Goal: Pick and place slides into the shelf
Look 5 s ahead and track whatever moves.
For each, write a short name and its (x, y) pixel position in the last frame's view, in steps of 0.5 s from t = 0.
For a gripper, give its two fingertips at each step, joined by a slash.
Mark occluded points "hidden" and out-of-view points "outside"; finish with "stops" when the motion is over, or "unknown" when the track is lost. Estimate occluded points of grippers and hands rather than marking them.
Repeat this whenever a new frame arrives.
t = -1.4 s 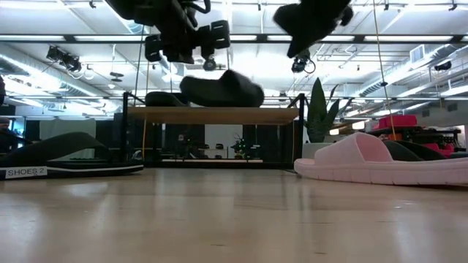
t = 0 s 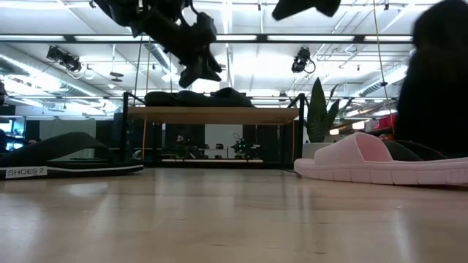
black slide: (216, 99) (221, 99) (226, 99) (227, 99) (227, 99) (227, 99) (229, 99) stops
robot's left gripper: (221, 72)/(220, 80) (229, 79)/(228, 87) (231, 63)/(229, 71) (242, 56)/(248, 50) (238, 71)/(244, 65) (241, 90)/(247, 85) (238, 91)/(244, 87) (241, 99)/(246, 95) (241, 83)/(244, 81) (230, 67)/(232, 65) outside
robot's right gripper: (274, 16)/(274, 17) (284, 9)/(285, 10) (288, 13)/(288, 14) (296, 19)/(296, 20) (323, 7)/(323, 8) outside outside outside outside outside (274, 42)/(274, 42)

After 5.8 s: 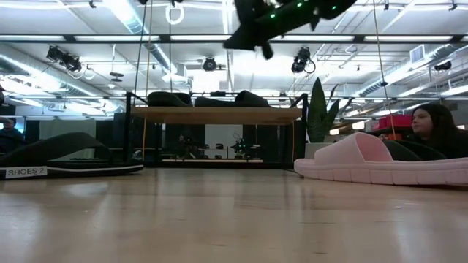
black slide: (233, 100) (233, 100) (233, 100) (234, 99) (237, 95) (240, 94) (244, 94) (248, 94) (250, 94) (250, 94) (243, 94)
robot's right gripper: (220, 44)/(221, 44) (199, 73)/(200, 74) (201, 92)/(201, 92) (206, 103)/(206, 103) (210, 100)/(210, 100) (239, 91)/(239, 91) (254, 93)/(254, 93) (258, 88)/(258, 88) (274, 66)/(274, 66) (279, 94)/(279, 94) (259, 105)/(259, 105)

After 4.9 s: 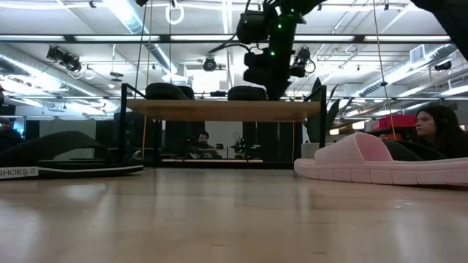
black slide: (249, 94) (219, 94) (214, 93) (203, 92) (195, 91) stops
black slide: (170, 92) (167, 92) (167, 92) (162, 92) (158, 92) stops
robot's right gripper: (269, 107)/(269, 107) (232, 113)/(232, 113) (235, 96)/(235, 96) (222, 100)/(222, 100) (222, 96)/(222, 96) (263, 51)/(263, 51) (304, 11)/(304, 11) (267, 38)/(267, 38) (247, 46)/(247, 46) (244, 56)/(244, 56) (244, 57)/(244, 57)

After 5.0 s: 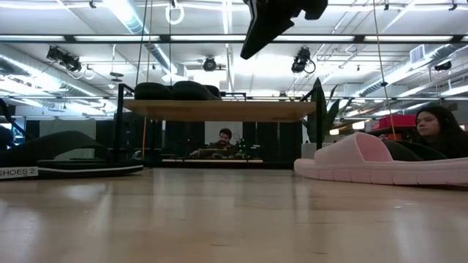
pink slide: hidden hidden hidden hidden (117, 25) (227, 39) (251, 53) (250, 60) (247, 69) (243, 79) (239, 84)
black flip-flop with white stripe: (61, 157) (62, 156) (65, 156) (71, 157) stops
robot's left gripper: outside outside outside outside outside (229, 37)/(229, 38) (249, 46)/(249, 46) (243, 57)/(244, 57) (236, 64)/(236, 64) (233, 75)/(233, 75) (229, 80)/(230, 81)
robot's right gripper: (244, 57)/(244, 57) (244, 57)/(244, 57) (244, 56)/(244, 56) (249, 58)/(249, 58) (291, 36)/(291, 36) outside outside stops

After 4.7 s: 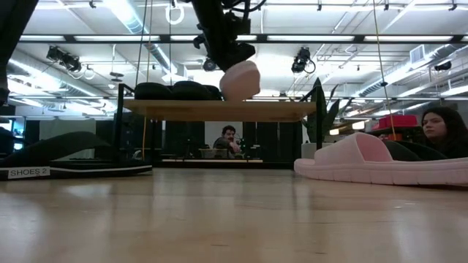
pink slide: (240, 82) (239, 86) (238, 88) (237, 89) (239, 90) stops
pink slide: (383, 162) (383, 162) (383, 162) (383, 162) (383, 162) (383, 162) (383, 162) (383, 162) (383, 162) (377, 122) (371, 82)
robot's left gripper: (231, 76)/(231, 76) (229, 82)/(230, 82) (228, 83)/(230, 84) (227, 81)/(234, 85) (226, 81)/(234, 84) (226, 76)/(235, 80) (225, 0)/outside outside outside stops
robot's right gripper: outside outside outside outside outside outside (384, 61)/(383, 61) (414, 122)/(409, 119) (361, 143)/(352, 133) (363, 154)/(355, 144) (360, 149)/(360, 148)

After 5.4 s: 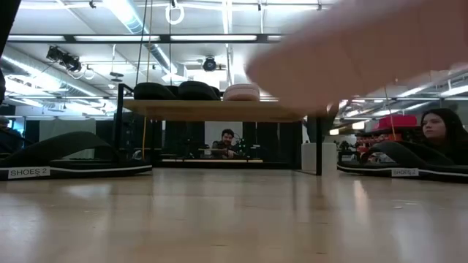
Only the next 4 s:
pink slide: (366, 50) (290, 14) (285, 66) (284, 91) stops
robot's left gripper: outside outside outside outside outside outside outside outside (102, 40)/(102, 39)
robot's right gripper: (336, 50)/(336, 50) (288, 1)/(289, 1) (292, 61)/(293, 60) (290, 86)/(290, 85) (285, 94)/(286, 92) (283, 93)/(287, 88) (287, 59)/(291, 57) (314, 11)/(315, 16) (357, 21)/(357, 24)

